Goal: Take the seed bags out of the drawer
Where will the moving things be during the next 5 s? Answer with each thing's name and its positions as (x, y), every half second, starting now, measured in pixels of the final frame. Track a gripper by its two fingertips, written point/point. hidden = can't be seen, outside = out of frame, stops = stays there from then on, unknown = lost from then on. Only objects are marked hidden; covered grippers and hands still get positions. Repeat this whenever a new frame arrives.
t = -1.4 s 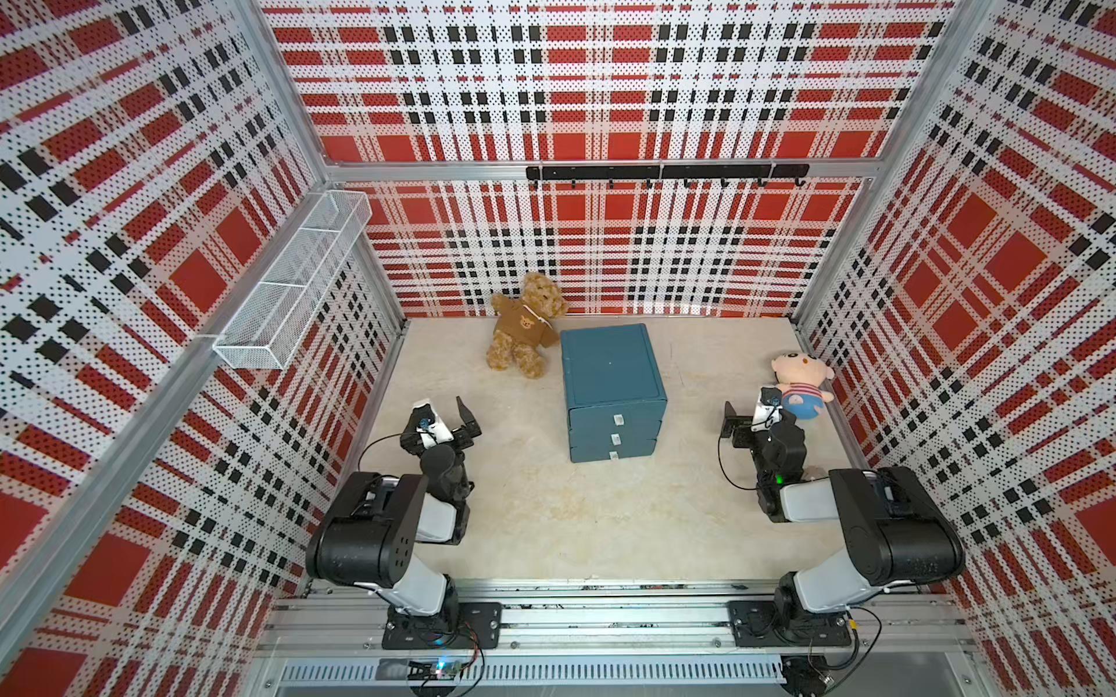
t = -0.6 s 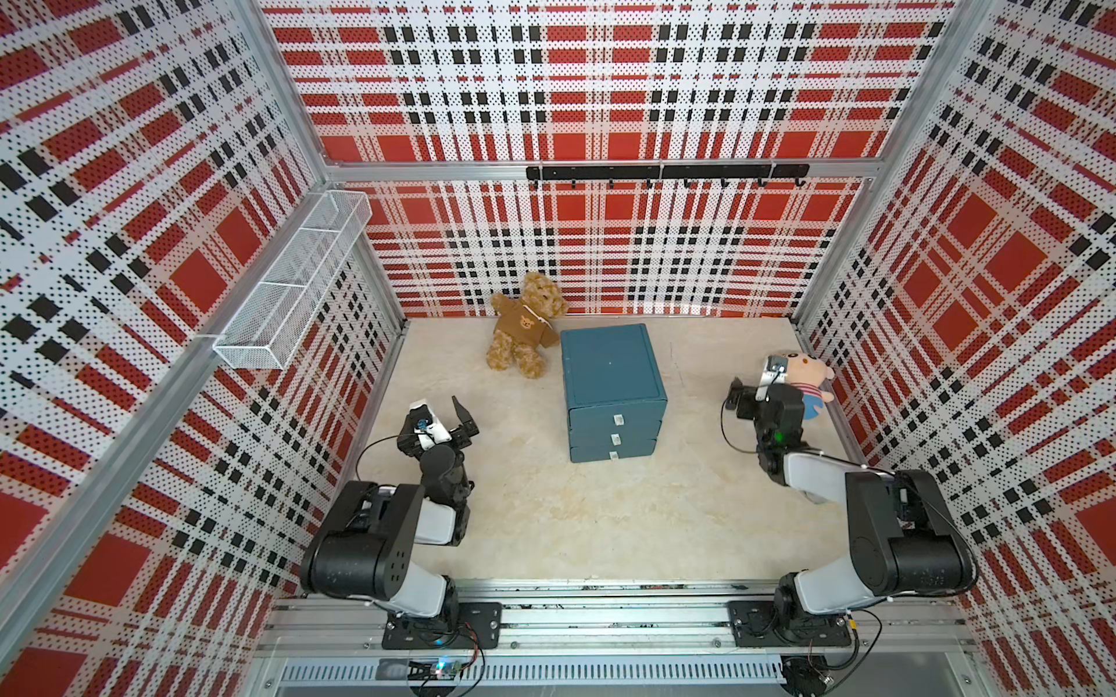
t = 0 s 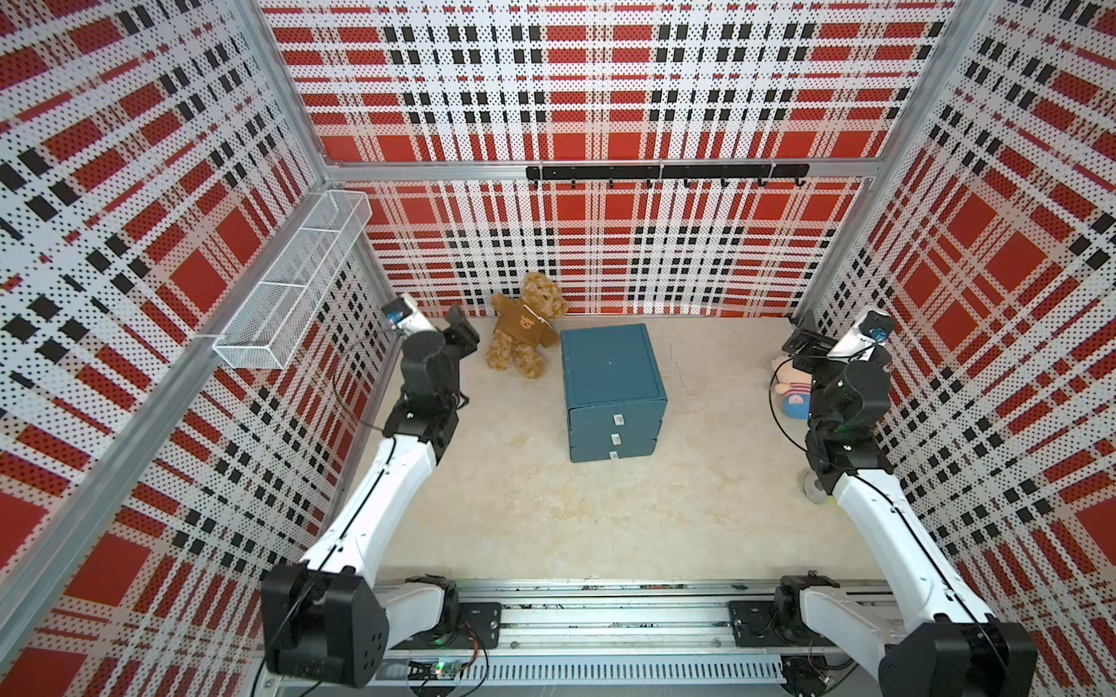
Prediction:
teal drawer with white tab: (614, 378) (614, 378) (614, 378) (614, 373) (618, 364) (623, 361) (624, 361) (624, 361) (624, 361) (634, 382) (643, 401)
left gripper: (415, 308)/(453, 308) (485, 326)/(511, 335) (556, 343)/(568, 362) (584, 359)/(591, 378) (586, 360)/(594, 380) (591, 357)/(600, 380) stops
right gripper: (795, 321)/(837, 324) (736, 363)/(767, 362) (676, 405)/(696, 400) (652, 409)/(668, 403) (653, 409)/(668, 402) (656, 413)/(670, 409) (643, 396)/(657, 393) (635, 395)/(646, 392) (634, 393)/(641, 392) (647, 413)/(651, 412) (657, 438)/(661, 435)

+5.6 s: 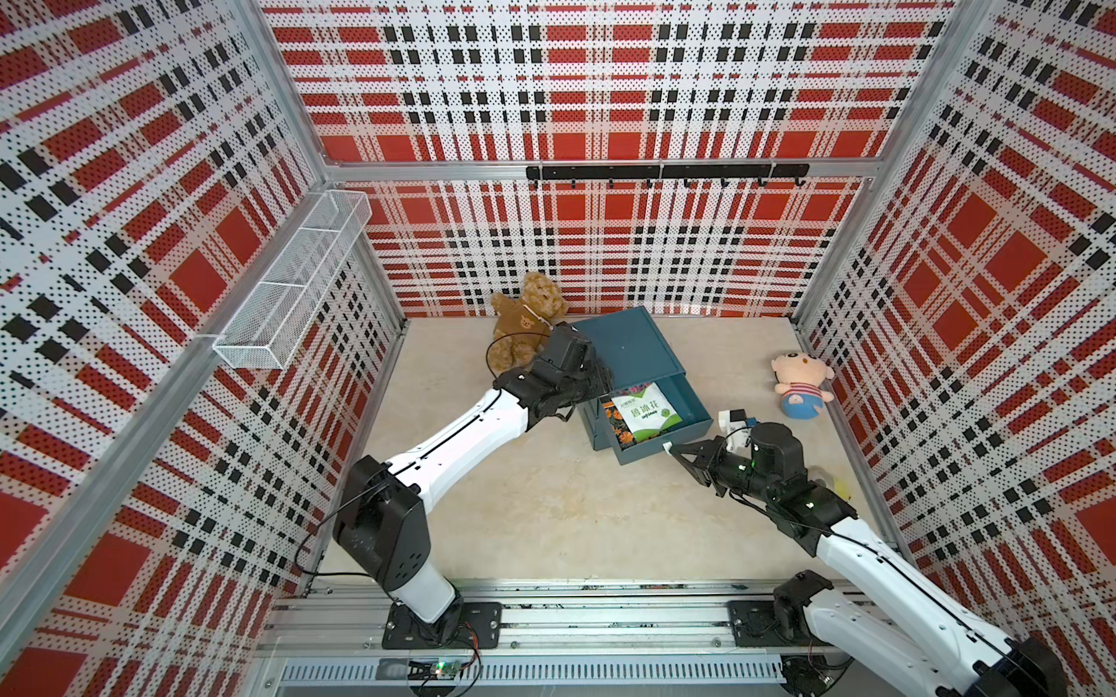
right gripper: (668, 450)/(671, 446) (670, 451)/(673, 448) (672, 453)/(678, 448) (686, 441)/(694, 433) (686, 391)/(693, 377) (645, 409)/(650, 392) (631, 411)/(635, 393) (626, 411)/(630, 394) (626, 410)/(630, 394) (626, 404)/(630, 392) (630, 401)/(633, 390)

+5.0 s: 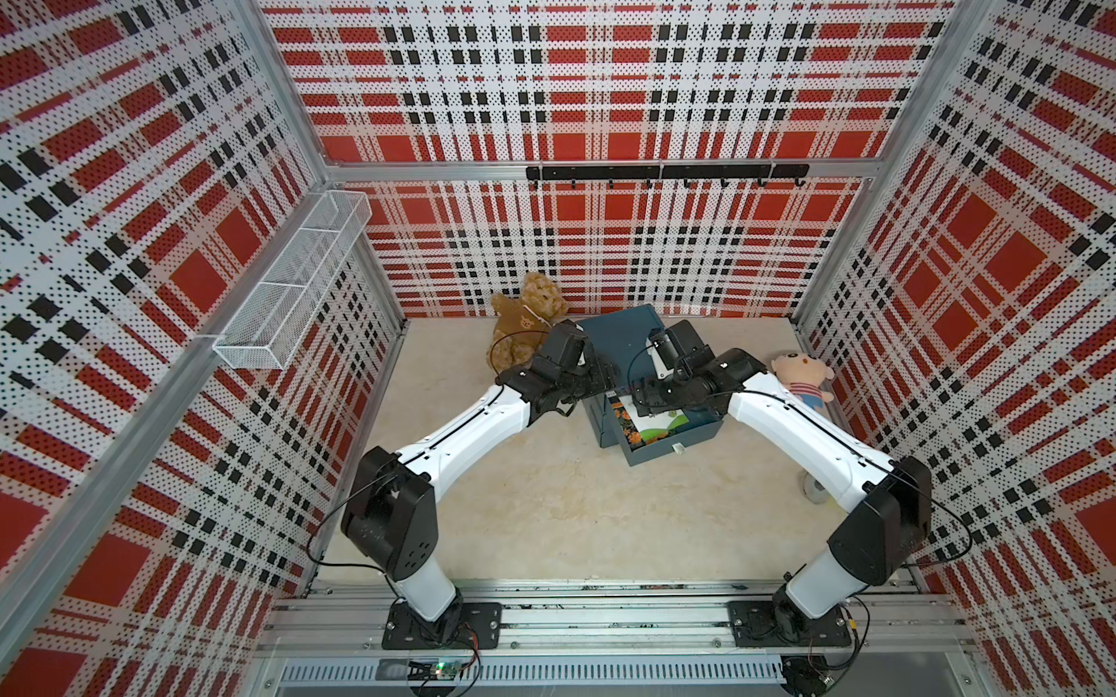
green and white seed bag: (654, 408) (656, 408) (660, 408) (670, 404) (671, 401) (659, 403) (678, 355) (748, 356) (731, 392) stops
right gripper: (630, 401)/(633, 390) (626, 406)/(630, 394) (632, 409)/(635, 398) (645, 409)/(649, 403) (650, 406)/(654, 401) (640, 401)/(643, 396) (676, 364)/(680, 359) (741, 356)/(747, 352) (724, 385)/(729, 383) (718, 394)/(724, 392) (717, 399)/(731, 399)

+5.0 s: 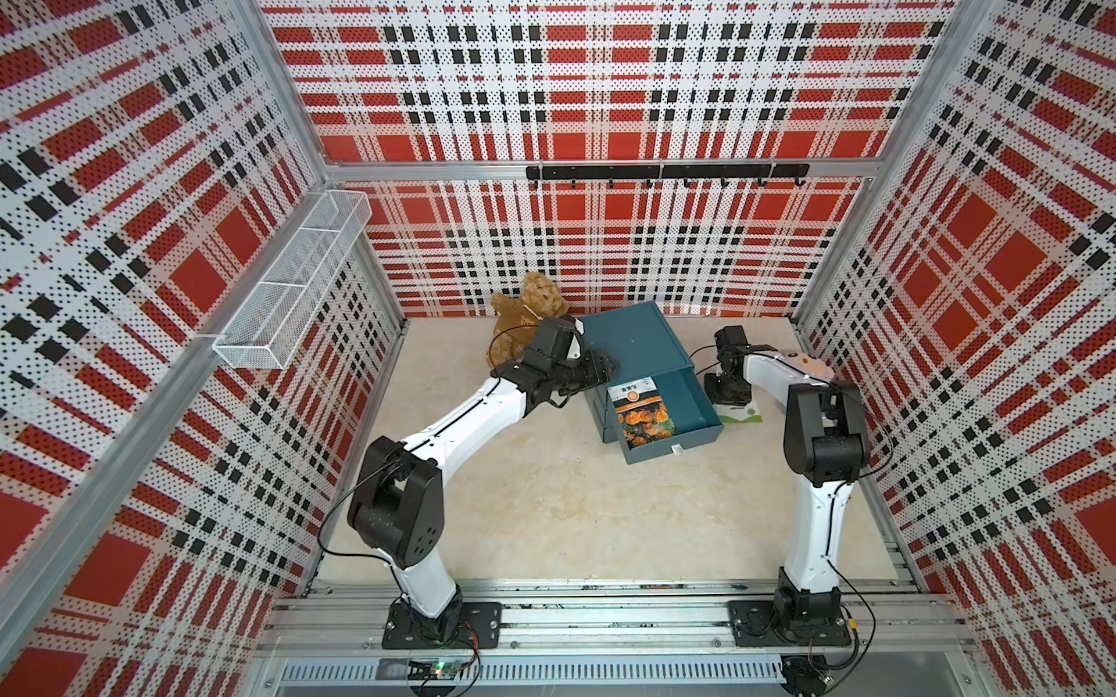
right gripper: (717, 399)/(731, 399) (717, 368)/(731, 361) (717, 343)/(726, 329) (680, 366)/(689, 352) (652, 392)/(659, 376) (642, 406)/(649, 390) (640, 406)/(647, 390) (637, 403)/(643, 389) (636, 400)/(641, 391) (639, 394)/(642, 389) (647, 386)/(650, 380)

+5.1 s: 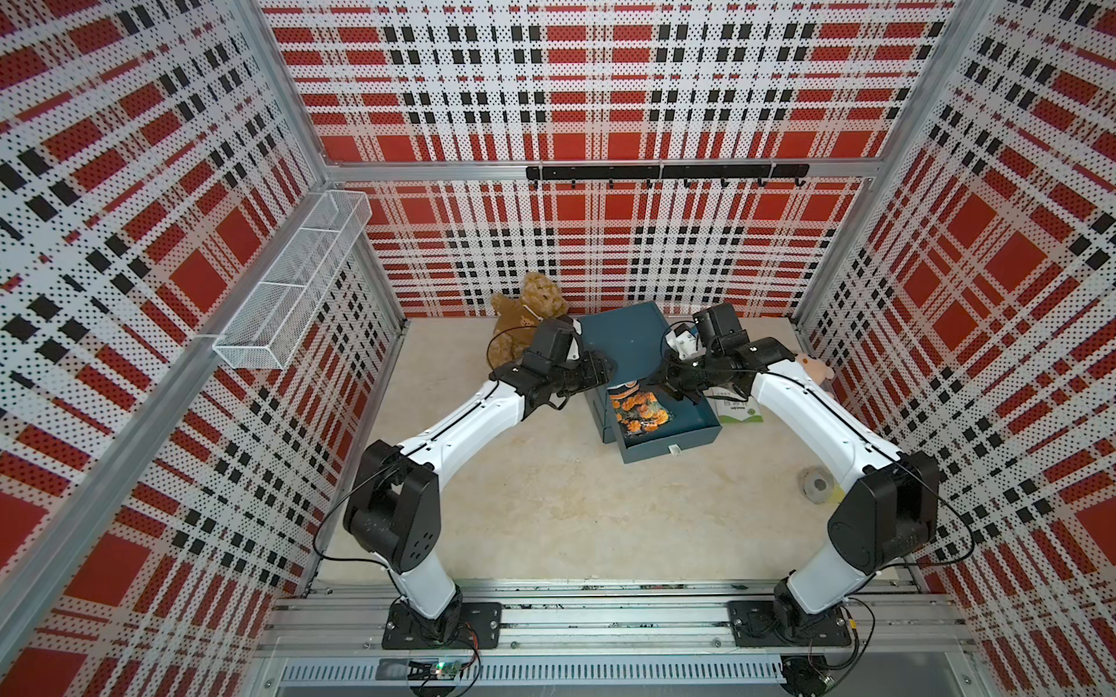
orange flower seed bag: (638, 404) (638, 397) (644, 408) (658, 424) (722, 366) (747, 365) (743, 389) (735, 396) (731, 401) stops
right gripper: (649, 383)/(652, 378) (653, 381)/(656, 376) (655, 390)/(659, 385) (666, 405)/(670, 400) (734, 355)/(738, 350) (756, 354)/(759, 349) (746, 374)/(749, 369) (737, 381)/(741, 375) (733, 387)/(738, 378) (737, 377)/(746, 364) (745, 363)/(755, 347)

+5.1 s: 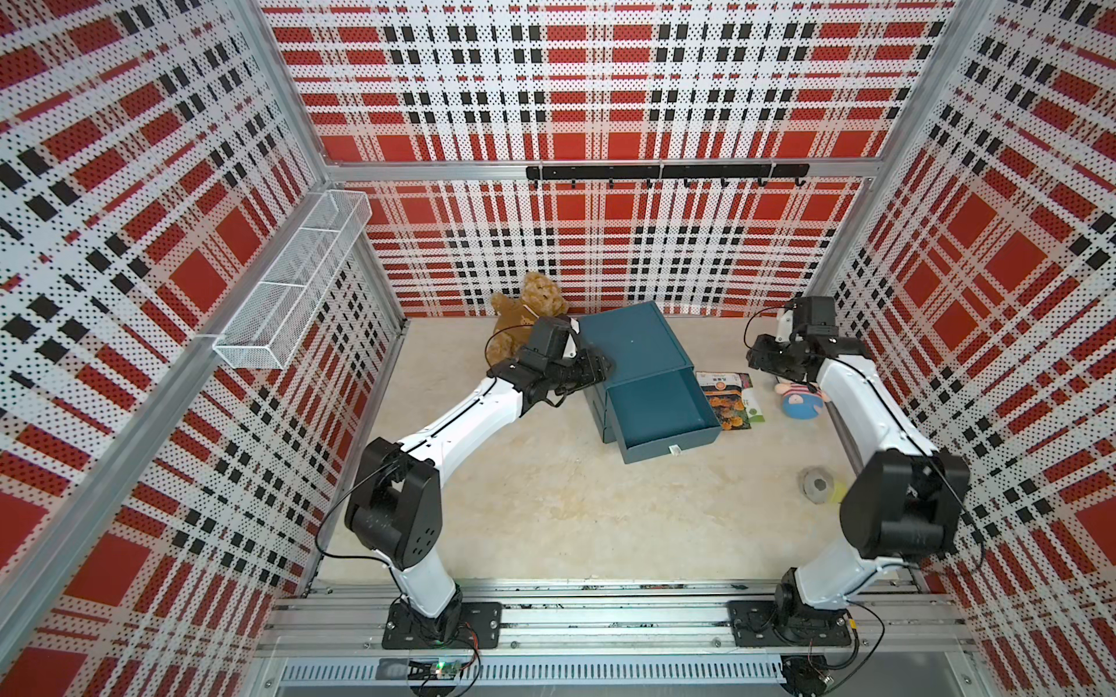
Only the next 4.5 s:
teal drawer with white tab: (661, 409) (661, 409) (661, 409) (661, 409) (659, 406) (654, 394) (646, 378) (637, 362) (632, 356) (631, 354)
right gripper: (746, 361)/(757, 345) (736, 387)/(753, 383) (709, 450)/(726, 443) (692, 458)/(706, 450) (689, 437)/(703, 430) (678, 422)/(691, 414) (666, 406)/(679, 398) (654, 393)/(667, 386) (648, 389)/(660, 383) (653, 400)/(667, 395)

